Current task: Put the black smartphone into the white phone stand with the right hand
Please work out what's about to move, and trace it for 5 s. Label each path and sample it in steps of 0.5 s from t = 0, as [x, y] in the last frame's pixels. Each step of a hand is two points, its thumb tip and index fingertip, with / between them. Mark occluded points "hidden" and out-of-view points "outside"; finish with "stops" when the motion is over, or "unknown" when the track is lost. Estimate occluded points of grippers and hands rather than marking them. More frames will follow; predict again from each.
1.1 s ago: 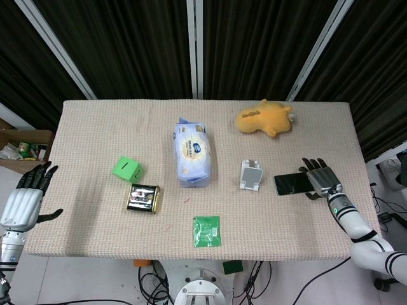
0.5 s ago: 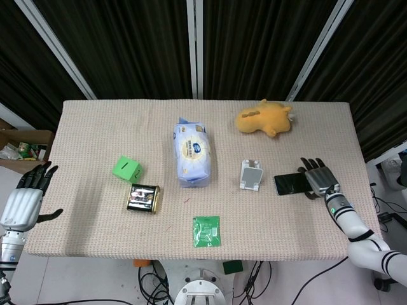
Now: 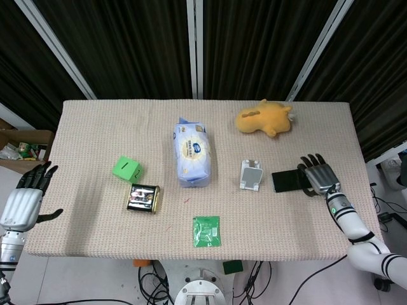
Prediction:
black smartphone: [294, 180] [294, 181] [299, 176] [305, 157] [275, 156] [261, 163] [256, 166] [258, 168] [256, 171] stops
left robot hand: [62, 210]/[57, 166] [62, 211]/[56, 167] [61, 211]/[55, 167] [61, 213]/[55, 169] [61, 212]/[54, 168] [62, 212]/[55, 168] [61, 212]/[54, 168] [59, 212]/[53, 168] [58, 212]/[52, 169] [55, 213]/[47, 170] [55, 213]/[47, 170]
right robot hand: [303, 189]/[298, 166] [302, 189]/[297, 168] [308, 186]/[303, 162] [317, 166]/[310, 141] [289, 161]/[272, 144] [269, 165]/[248, 159] [265, 168]/[242, 165] [265, 169]/[242, 166] [263, 172]/[241, 169] stops

